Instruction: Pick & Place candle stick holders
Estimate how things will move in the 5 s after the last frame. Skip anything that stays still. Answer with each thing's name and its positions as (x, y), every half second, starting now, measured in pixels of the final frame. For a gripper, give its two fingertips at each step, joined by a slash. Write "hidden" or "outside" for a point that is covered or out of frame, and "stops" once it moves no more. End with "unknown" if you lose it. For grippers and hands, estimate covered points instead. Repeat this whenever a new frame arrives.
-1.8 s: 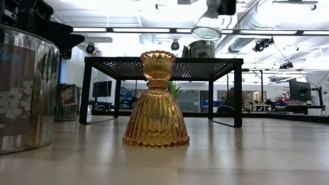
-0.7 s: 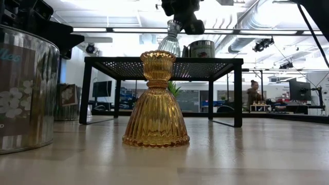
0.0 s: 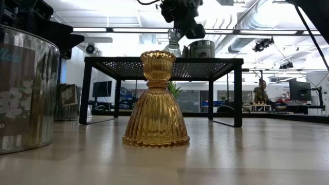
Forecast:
clear glass candlestick holder: (172, 49) (172, 49) (173, 49) (175, 49) stops
robot's right gripper: (176, 38)/(176, 39) (176, 38)/(177, 38) (177, 38)/(177, 39) (180, 39)/(180, 39) (180, 39)/(180, 40) (179, 39)/(180, 42) (177, 39)/(180, 45) (180, 29)/(184, 37) (191, 8)/(192, 15) outside/(203, 0) (198, 13)/(199, 17)

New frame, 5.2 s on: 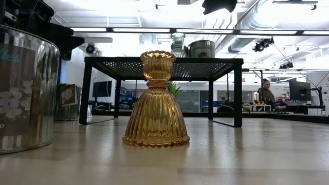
robot's left gripper: (84, 41)/(74, 33) (89, 48)/(83, 40) (103, 36)/(100, 29) (143, 52)/(145, 48) (153, 62)/(157, 55) (168, 60)/(171, 50) (173, 50)/(175, 39) (175, 49)/(177, 38) (178, 45)/(181, 34) (187, 51)/(191, 40) (188, 50)/(192, 41)
robot's right gripper: (202, 9)/(202, 15) (219, 22)/(219, 26) (230, 35)/(230, 37) (232, 42)/(231, 44) (234, 42)/(233, 43) (238, 42)/(236, 42) (239, 44)/(236, 44) stops

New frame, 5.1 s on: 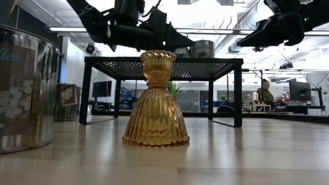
clear glass candlestick holder: (180, 50) (180, 50) (174, 51) (163, 53) (155, 54) (147, 55) (138, 55) (132, 55) stops
robot's left gripper: (188, 50)/(191, 41) (189, 47)/(190, 43) (182, 52)/(184, 48) (171, 58)/(174, 56) (162, 55)/(166, 53) (151, 56)/(155, 55) (139, 58)/(145, 58) (133, 60)/(140, 59) (135, 60)/(141, 59) (135, 61)/(142, 60) (135, 62)/(143, 61)

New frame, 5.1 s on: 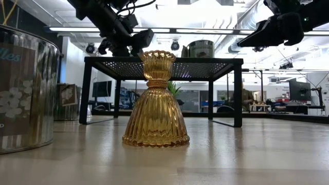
robot's left gripper: (135, 62)/(143, 61) (134, 63)/(146, 62) (134, 63)/(146, 62) (134, 55)/(145, 54) (134, 53)/(145, 51) (133, 44)/(144, 41) (122, 21)/(132, 17) (89, 44)/(101, 39) (60, 69)/(76, 68) (49, 78)/(64, 79) (47, 81)/(61, 84)

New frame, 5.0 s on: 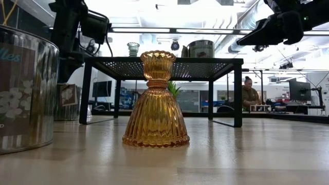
silver ribbed candle jar with tag: (66, 102) (66, 102) (65, 102) (64, 102) (64, 102) (64, 102) (64, 102) (64, 102) (66, 98) (66, 87) (68, 72)
robot's left gripper: (47, 81)/(61, 84) (42, 86)/(56, 89) (46, 89)/(58, 90) (49, 90)/(54, 90) (50, 90)/(50, 90) (50, 90)/(50, 90) (50, 90)/(50, 90) (51, 89)/(51, 89) (59, 80)/(59, 80) (60, 71)/(60, 71) (62, 57)/(62, 57)

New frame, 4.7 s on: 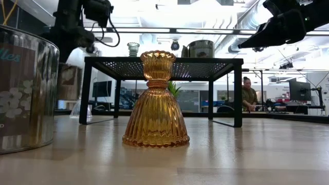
silver ribbed candle jar with tag: (66, 82) (70, 65) (84, 43) (84, 39) (100, 34) (125, 33) (133, 35) (139, 39) (142, 41) stops
robot's left gripper: (60, 65)/(60, 65) (64, 50)/(64, 50) (76, 32)/(76, 32) (76, 27)/(76, 27) (91, 27)/(91, 27) (115, 33)/(115, 33) (124, 27)/(124, 27) (128, 31)/(128, 31) (135, 34)/(135, 34) (136, 35)/(136, 35) (136, 36)/(138, 34)

